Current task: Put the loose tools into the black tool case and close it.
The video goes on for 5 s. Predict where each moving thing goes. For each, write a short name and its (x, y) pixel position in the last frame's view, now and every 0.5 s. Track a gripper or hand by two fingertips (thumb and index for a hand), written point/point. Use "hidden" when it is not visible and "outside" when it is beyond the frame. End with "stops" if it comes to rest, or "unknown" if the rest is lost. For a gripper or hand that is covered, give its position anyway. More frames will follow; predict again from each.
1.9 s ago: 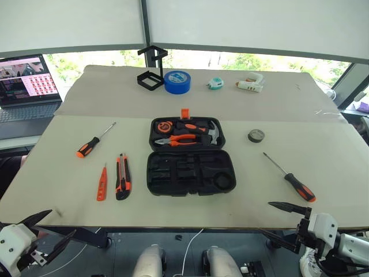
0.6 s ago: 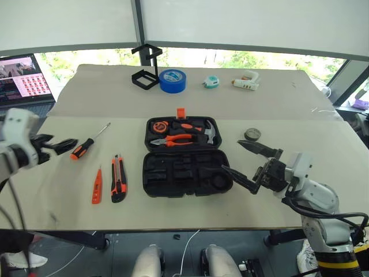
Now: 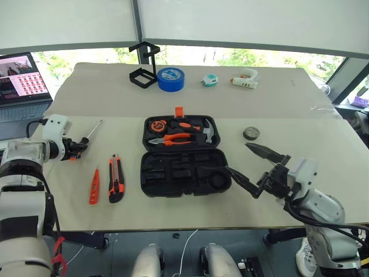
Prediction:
orange and black screwdriver: (84, 143) (149, 126) (178, 153) (182, 154) (181, 156) stops
left gripper: (82, 144)/(88, 147) (148, 128)/(145, 135) (172, 152)/(171, 158) (176, 153)/(175, 158) (178, 151)/(178, 158) (181, 143)/(185, 155) (182, 151)/(184, 155) (174, 144)/(181, 156) (114, 182)/(125, 208) (143, 183)/(151, 217) (151, 181)/(160, 215)
right gripper: (245, 144)/(225, 167) (259, 135)/(239, 160) (258, 136)/(239, 160) (256, 136)/(236, 160) (256, 138)/(235, 161) (254, 144)/(235, 167) (258, 148)/(239, 170) (277, 152)/(255, 171) (339, 202)/(312, 214) (317, 182)/(299, 196) (306, 177)/(297, 186)

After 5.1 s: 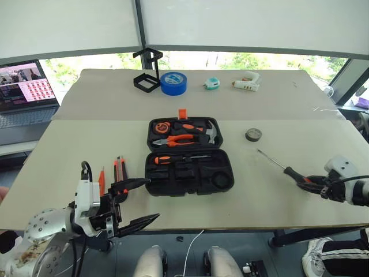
orange and black screwdriver: (288, 171) (212, 150) (201, 158) (198, 162) stops
orange voltage tester pen: (99, 185) (99, 185) (99, 185) (99, 185) (99, 185) (99, 185) (99, 185) (99, 185) (97, 186) (95, 188) (106, 177)
left gripper: (152, 180)/(160, 214) (121, 173)/(138, 196) (121, 175)/(139, 197) (121, 174)/(140, 196) (120, 172)/(139, 193) (103, 181)/(124, 199) (62, 204)/(88, 214) (21, 227)/(51, 229) (32, 214)/(62, 211) (80, 185)/(105, 183) (100, 173)/(114, 176)
right gripper: (304, 177)/(297, 184) (231, 149)/(228, 160) (217, 153)/(218, 163) (212, 155)/(213, 166) (201, 150)/(204, 164) (201, 155)/(201, 161) (219, 153)/(217, 167) (237, 150)/(233, 173) (231, 149)/(229, 180) (211, 140)/(213, 175) (224, 136)/(223, 169)
human hand: outside outside outside outside outside outside outside (27, 109)/(36, 117) (12, 109)/(21, 116) outside outside

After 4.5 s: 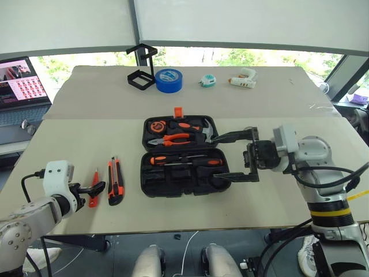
orange voltage tester pen: (95, 188) (106, 177) (118, 166) (154, 169) (171, 169) stops
left gripper: (80, 185)/(105, 183) (100, 173)/(114, 176) (119, 160)/(122, 168) (155, 164)/(156, 171) (171, 166)/(171, 173) (173, 158)/(174, 172) (175, 150)/(177, 167) (174, 160)/(175, 165) (175, 164)/(176, 167) (162, 168)/(165, 172) (92, 186)/(111, 191)
right gripper: (211, 140)/(213, 175) (224, 136)/(223, 169) (236, 132)/(234, 163) (245, 144)/(241, 173) (245, 149)/(241, 177) (241, 147)/(237, 175) (239, 147)/(234, 175) (237, 147)/(231, 174) (236, 147)/(231, 174) (238, 148)/(232, 175) (243, 152)/(238, 179)

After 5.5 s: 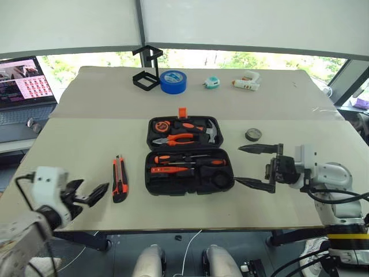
orange and black utility knife: (120, 179) (124, 178) (112, 160) (178, 183) (182, 181) (182, 184) stops
left gripper: (84, 180)/(109, 184) (119, 177)/(135, 178) (108, 158)/(119, 168) (172, 179)/(170, 192) (174, 177)/(172, 189) (188, 155)/(188, 181) (186, 165)/(186, 182) (183, 175)/(184, 182) (175, 173)/(177, 180) (157, 158)/(165, 171) (139, 143)/(153, 161)
right gripper: (238, 148)/(233, 178) (232, 145)/(227, 174) (241, 143)/(234, 172) (253, 150)/(244, 178) (254, 153)/(244, 181) (250, 151)/(241, 179) (250, 150)/(240, 177) (250, 150)/(239, 176) (253, 146)/(242, 170) (263, 138)/(249, 158) (272, 131)/(256, 146)

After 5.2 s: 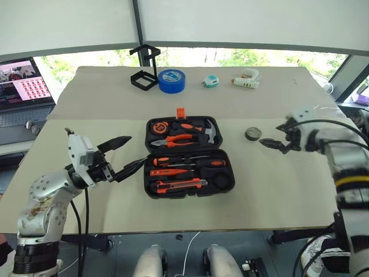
orange and black screwdriver: (179, 159) (179, 159) (179, 159) (179, 159) (179, 159) (179, 159) (178, 159) (179, 161) (183, 167) stops
orange and black screwdriver: (198, 163) (198, 163) (198, 163) (198, 163) (198, 163) (198, 163) (198, 163) (199, 166) (203, 172) stops
orange voltage tester pen: (169, 172) (169, 172) (169, 172) (169, 172) (169, 172) (169, 172) (168, 172) (169, 174) (172, 180) stops
orange and black utility knife: (180, 185) (180, 185) (180, 185) (180, 185) (180, 185) (180, 185) (179, 185) (180, 188) (183, 195) stops
black electrical tape roll: (254, 134) (254, 134) (247, 143) (228, 165) (223, 177) (224, 179) (221, 180) (222, 184) (226, 191) stops
black tool case: (189, 157) (189, 157) (189, 157) (189, 157) (189, 157) (189, 157) (187, 157) (188, 160) (191, 165) stops
left gripper: (132, 137)/(148, 158) (138, 137)/(154, 158) (143, 146)/(156, 170) (147, 165)/(155, 194) (149, 172)/(156, 203) (136, 161)/(147, 185) (129, 149)/(139, 158) (148, 153)/(149, 156) (143, 154)/(146, 158) (142, 146)/(147, 151) (162, 142)/(162, 145)
right gripper: (276, 128)/(259, 141) (258, 128)/(249, 140) (244, 138)/(239, 149) (228, 161)/(221, 173) (225, 172)/(217, 186) (230, 165)/(225, 177) (229, 152)/(229, 159) (225, 154)/(226, 158) (234, 156)/(233, 160) (235, 146)/(232, 151) (221, 142)/(222, 146)

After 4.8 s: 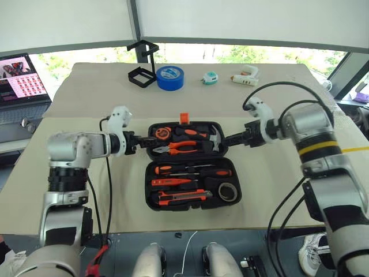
black tool case: (191, 167) (193, 167) (193, 164) (185, 162) (189, 189) (189, 189) (183, 176) (182, 165) (184, 163) (181, 164) (180, 164)
left gripper: (163, 140)/(163, 144) (161, 144)/(161, 147) (157, 148)/(157, 151) (137, 149)/(141, 153) (114, 172)/(129, 185) (134, 156)/(137, 159) (139, 165)/(140, 169) (139, 162)/(139, 166) (145, 152)/(147, 154) (192, 153)/(194, 156) (191, 155)/(193, 158)
right gripper: (223, 140)/(223, 144) (220, 145)/(220, 148) (219, 142)/(219, 145) (223, 142)/(223, 145) (248, 167)/(243, 184) (239, 213)/(239, 215) (215, 189)/(215, 192) (215, 170)/(215, 172) (221, 169)/(221, 172) (210, 176)/(210, 179) (206, 174)/(206, 177)

